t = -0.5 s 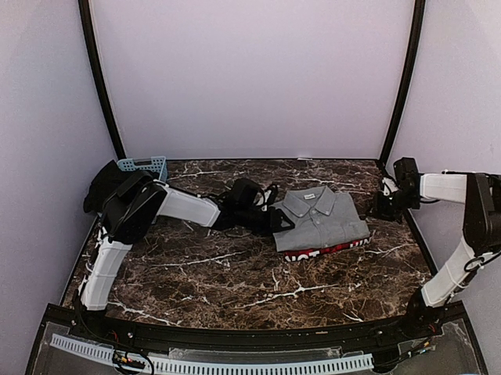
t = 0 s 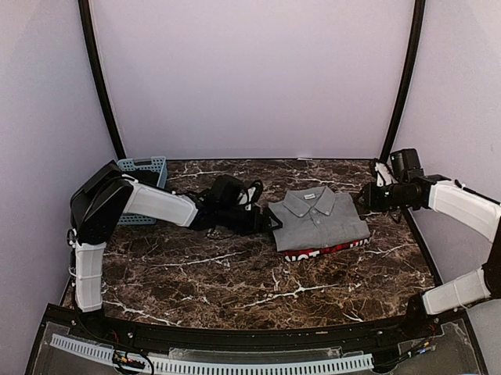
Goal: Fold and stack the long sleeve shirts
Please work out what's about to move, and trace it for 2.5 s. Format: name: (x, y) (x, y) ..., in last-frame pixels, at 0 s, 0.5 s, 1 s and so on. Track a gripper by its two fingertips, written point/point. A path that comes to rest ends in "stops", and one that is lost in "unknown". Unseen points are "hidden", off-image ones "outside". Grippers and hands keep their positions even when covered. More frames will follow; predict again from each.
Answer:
robot's left gripper: (264, 229)/(281, 226) (236, 222)/(257, 222) (193, 211)/(223, 213) (136, 180)/(169, 178) (129, 166)/(162, 166) (130, 166)/(162, 166)
robot's right gripper: (354, 200)/(362, 202) (350, 232)/(356, 233) (357, 207)/(373, 209) (370, 176)/(398, 182) (374, 172)/(402, 176) (374, 171)/(401, 175)

